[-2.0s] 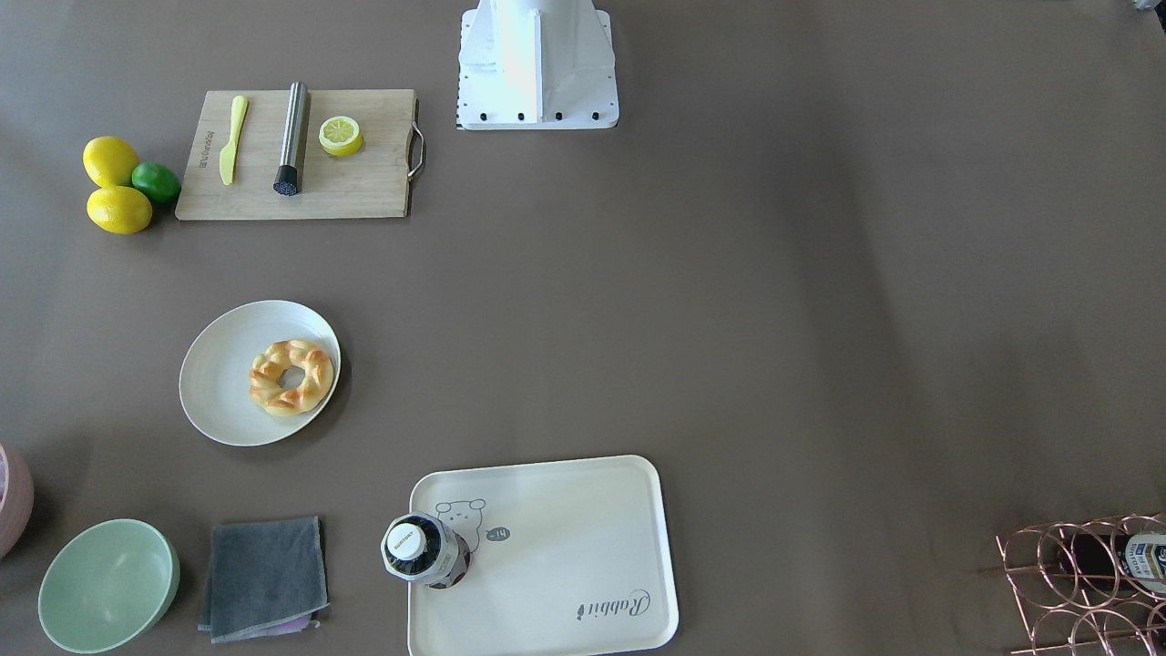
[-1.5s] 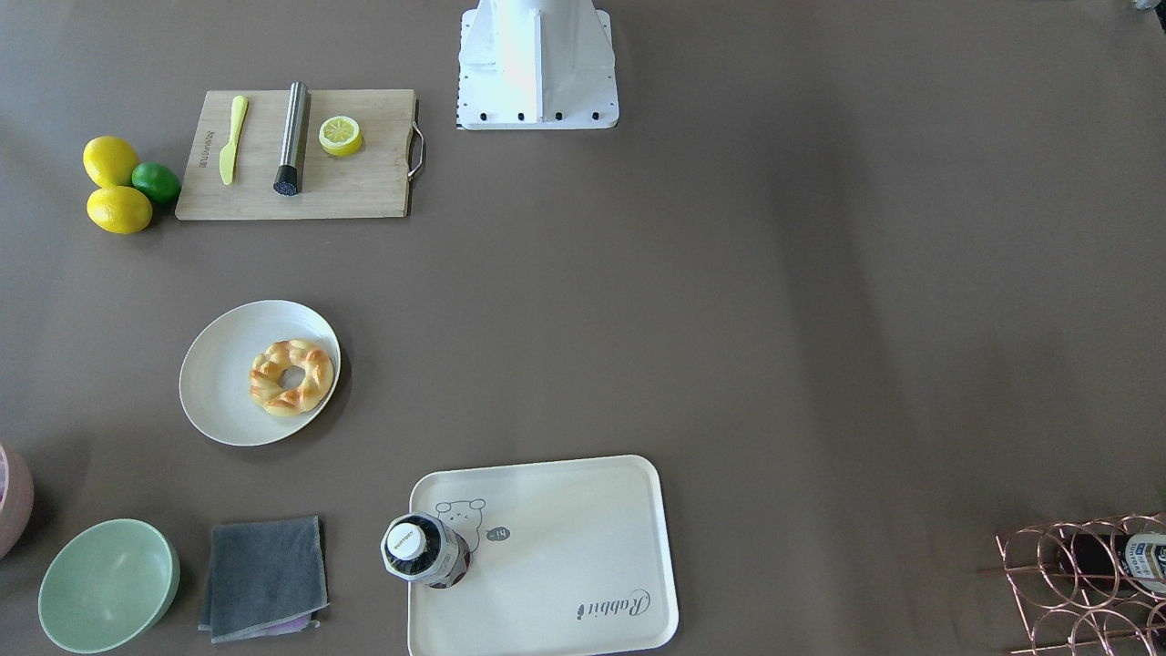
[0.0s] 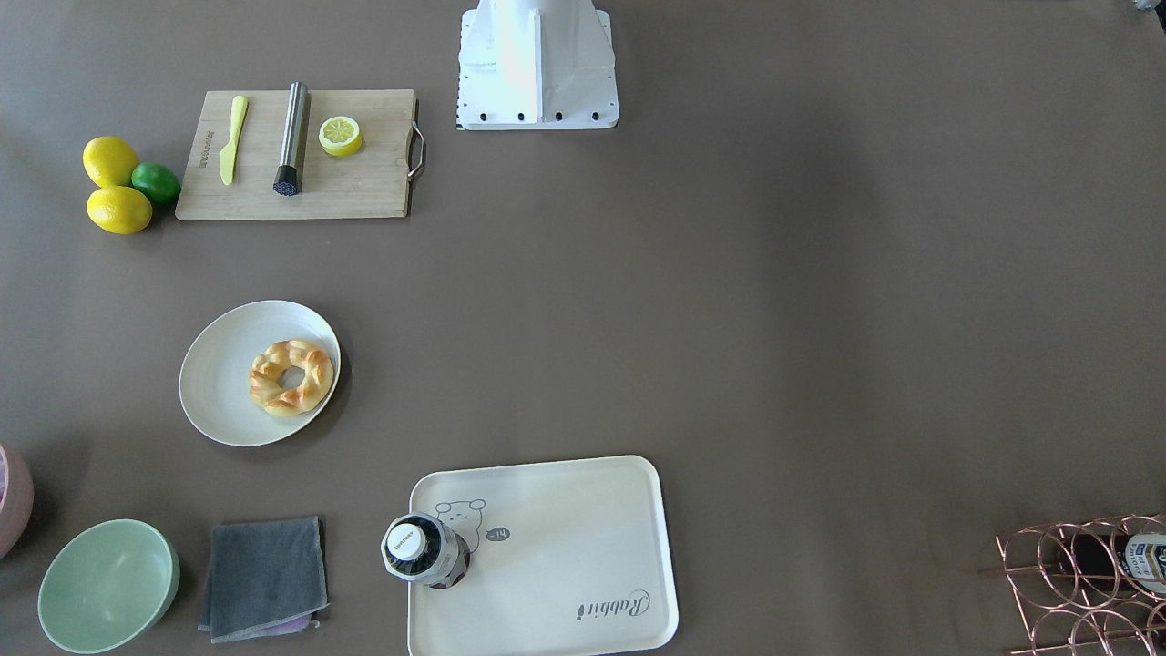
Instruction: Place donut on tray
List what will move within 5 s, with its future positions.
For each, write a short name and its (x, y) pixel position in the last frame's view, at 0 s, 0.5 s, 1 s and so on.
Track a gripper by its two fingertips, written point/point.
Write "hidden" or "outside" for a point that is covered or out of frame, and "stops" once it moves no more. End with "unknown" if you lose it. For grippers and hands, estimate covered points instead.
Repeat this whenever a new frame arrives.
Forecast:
white round plate: (260, 372) (260, 372) (260, 372) (262, 372) (264, 374) (267, 375) (357, 340) (494, 287) (632, 233) (705, 223) (752, 231)
golden twisted donut: (291, 377) (291, 377) (291, 377) (293, 377) (295, 376) (298, 376) (385, 342) (519, 290) (653, 238) (725, 228) (771, 237)
robot's left gripper: outside outside outside outside outside outside outside outside/(1150, 240) (1126, 275)/(1067, 257) (1068, 276)/(1010, 258) (1017, 271)/(959, 255)
robot's right gripper: outside (78, 356)/(1, 365) (220, 355)/(154, 358) (218, 356)/(164, 356) (193, 362)/(183, 361) (217, 366)/(214, 366) (306, 365)/(304, 364) (465, 296)/(462, 296) (588, 218)/(585, 219) (679, 198)/(676, 198) (724, 202)/(722, 202)

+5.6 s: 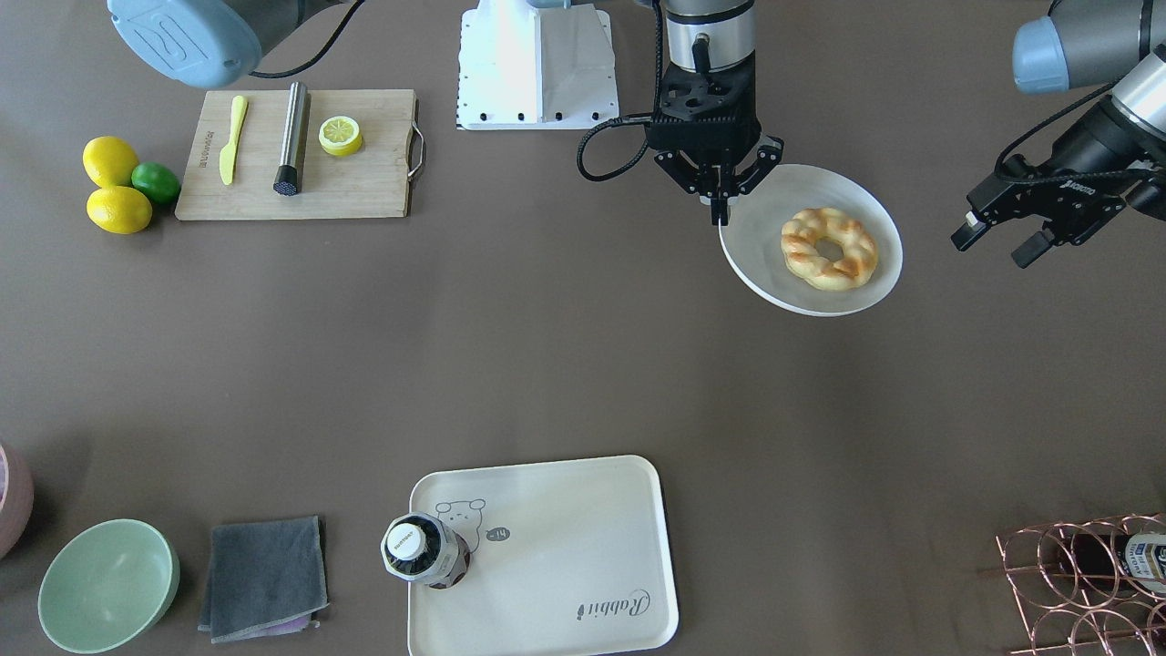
white round plate: (811, 241) (824, 246) (836, 243) (847, 237) (855, 233) (856, 237) (855, 242) (847, 258) (819, 309) (770, 394) (721, 480)
golden twisted donut: (829, 248) (843, 255) (854, 252) (864, 246) (871, 242) (873, 246) (873, 251) (864, 267) (836, 316) (789, 395) (742, 475)
robot's left gripper: (993, 259)/(946, 245) (976, 258)/(935, 244) (972, 255)/(932, 241) (958, 253)/(923, 239) (949, 252)/(923, 242) (934, 249)/(924, 245) (929, 247)/(928, 247) (923, 255)/(921, 255) (900, 309)/(898, 309) (829, 397)/(828, 398) (715, 466)/(714, 468)
robot's right gripper: (721, 231)/(718, 231) (748, 221)/(745, 220) (764, 210)/(761, 210) (768, 209)/(765, 208) (768, 210)/(765, 210) (770, 214)/(767, 213) (769, 218)/(755, 217) (777, 207)/(708, 202) (679, 234)/(594, 229) (441, 312)/(354, 315) (164, 326)/(74, 344)

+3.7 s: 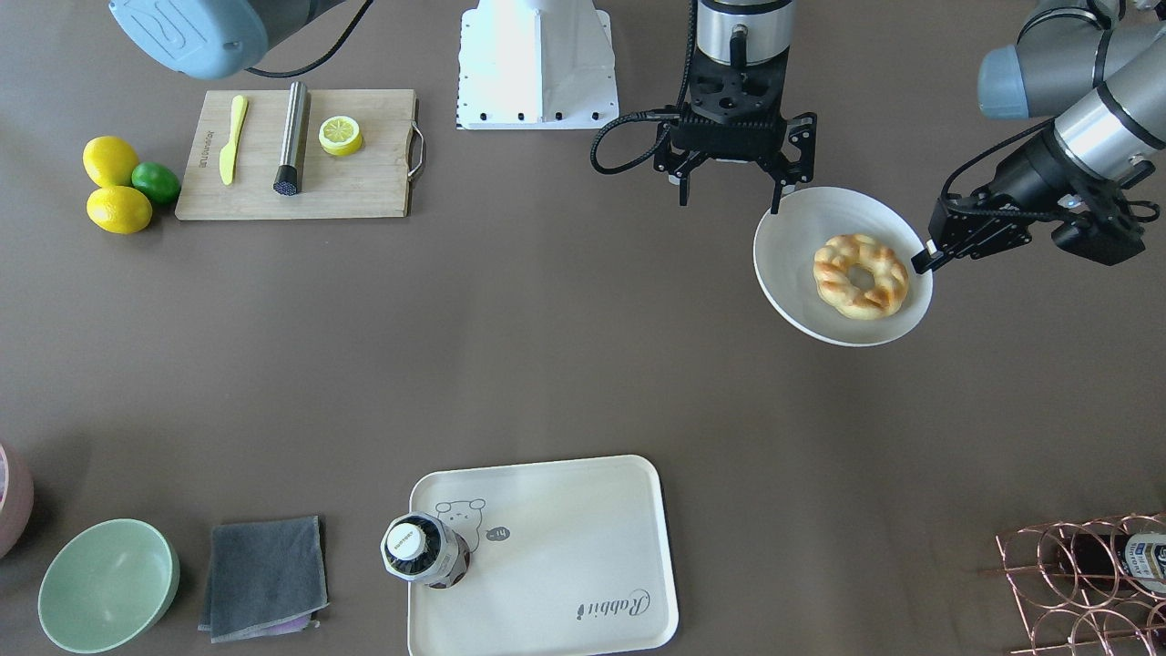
white round plate: (843, 266) (794, 351) (745, 436) (685, 506) (599, 543) (589, 544) stops
golden twisted donut: (860, 275) (813, 355) (766, 434) (707, 500) (624, 535) (611, 536) stops
robot's left gripper: (915, 278)/(913, 278) (877, 348)/(876, 348) (770, 433)/(768, 434) (692, 480)/(690, 481) (655, 478)/(650, 482) (695, 455)/(657, 468) (858, 399)/(800, 408) (1067, 360)/(1000, 357) outside outside outside
robot's right gripper: (757, 212)/(674, 205) (563, 275)/(478, 272) (310, 328)/(221, 338) (54, 321)/outside outside outside outside outside outside outside outside

